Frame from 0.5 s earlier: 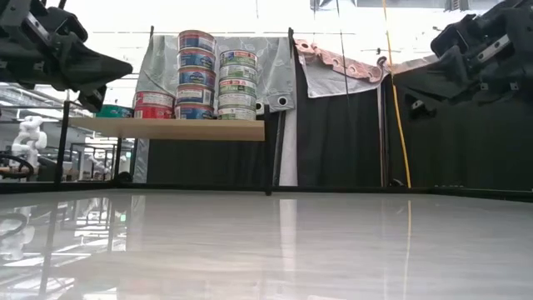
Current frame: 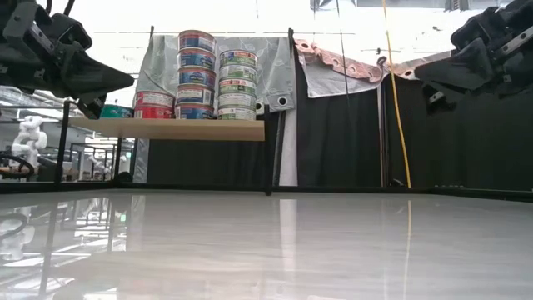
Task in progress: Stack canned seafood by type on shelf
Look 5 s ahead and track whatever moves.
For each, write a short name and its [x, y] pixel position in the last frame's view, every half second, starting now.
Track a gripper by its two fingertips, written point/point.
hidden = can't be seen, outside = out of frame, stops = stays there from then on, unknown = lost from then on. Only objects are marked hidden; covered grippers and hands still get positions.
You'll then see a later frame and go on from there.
robot's left gripper: [130, 81]/[130, 81] [131, 83]/[131, 83] [128, 73]/[128, 72] [130, 79]/[130, 79] [127, 71]/[127, 71] [124, 64]/[124, 64] stops
robot's right gripper: [411, 73]/[411, 73] [430, 67]/[430, 67] stops

